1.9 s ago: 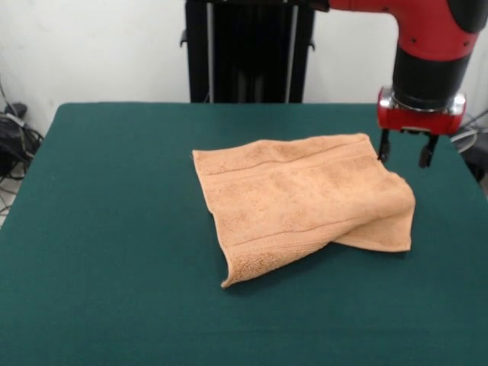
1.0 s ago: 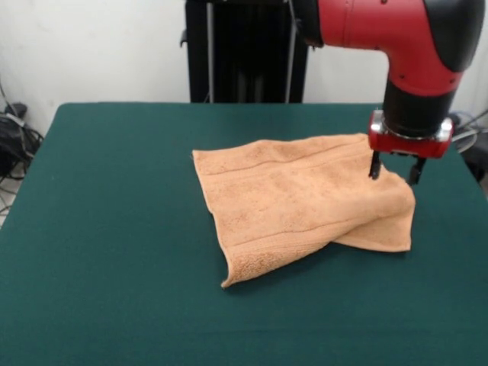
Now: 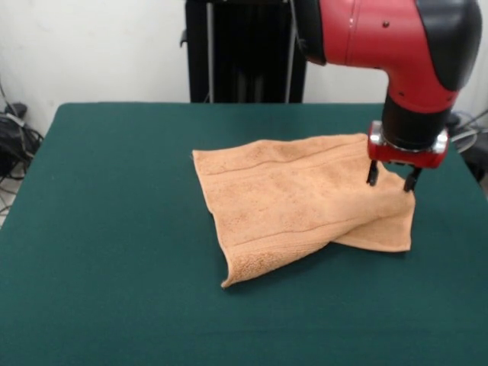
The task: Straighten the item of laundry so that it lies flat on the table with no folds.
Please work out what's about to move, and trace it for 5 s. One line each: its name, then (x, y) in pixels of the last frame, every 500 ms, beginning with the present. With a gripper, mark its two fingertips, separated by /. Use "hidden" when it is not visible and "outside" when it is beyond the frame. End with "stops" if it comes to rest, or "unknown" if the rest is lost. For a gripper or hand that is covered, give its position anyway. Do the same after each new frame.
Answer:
gripper: (404, 189)/(377, 186) (408, 208)/(380, 205) (409, 221)/(381, 218) (407, 217)/(380, 213) (414, 209)/(386, 205) (426, 199)/(396, 195) (416, 202)/(387, 198) (407, 212)/(377, 208) (405, 219)/(376, 215) (410, 228)/(381, 224) (419, 233)/(390, 229)

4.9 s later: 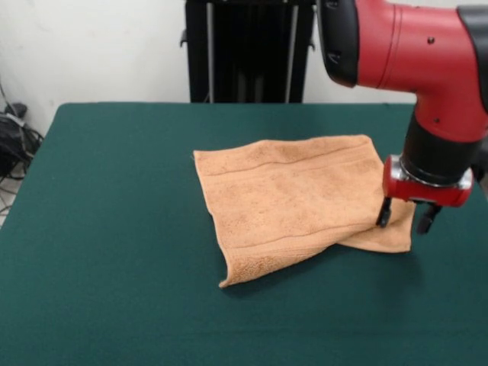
gripper: (418, 233)/(388, 229) (420, 233)/(390, 230) (408, 238)/(379, 233) (407, 245)/(378, 241) (410, 244)/(382, 240) (410, 244)/(382, 240) (407, 245)/(379, 241) (406, 248)/(378, 244) (406, 249)/(378, 244) (404, 249)/(383, 246) (394, 248)/(394, 248)

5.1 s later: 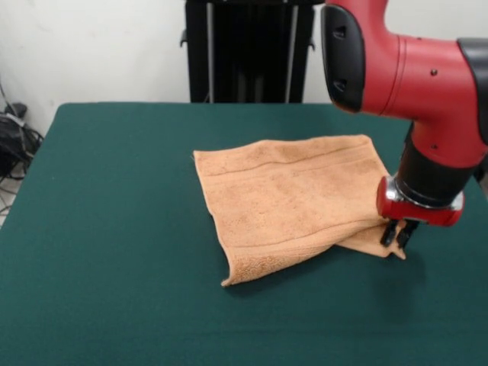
peach towel: (302, 203) (302, 203) (301, 204) (300, 209) (299, 215) (301, 219) (303, 224) (307, 231) stops
gripper: (394, 248)/(394, 248) (393, 248)/(393, 248) (392, 250)/(392, 250) (403, 246)/(403, 246) (406, 244)/(406, 244) (415, 247)/(415, 247) (419, 249)/(419, 249) (438, 252)/(403, 248) (441, 251)/(406, 247) (459, 244)/(422, 241) (456, 235)/(418, 231)

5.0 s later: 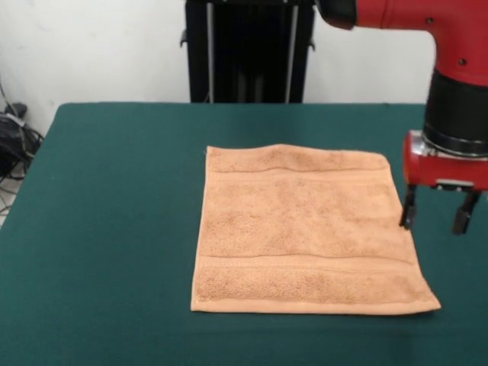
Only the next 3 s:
gripper: (454, 234)/(416, 230) (402, 216)/(365, 211) (381, 213)/(347, 207) (394, 216)/(360, 212) (361, 214)/(329, 210) (328, 210)/(297, 205) (334, 208)/(303, 204)

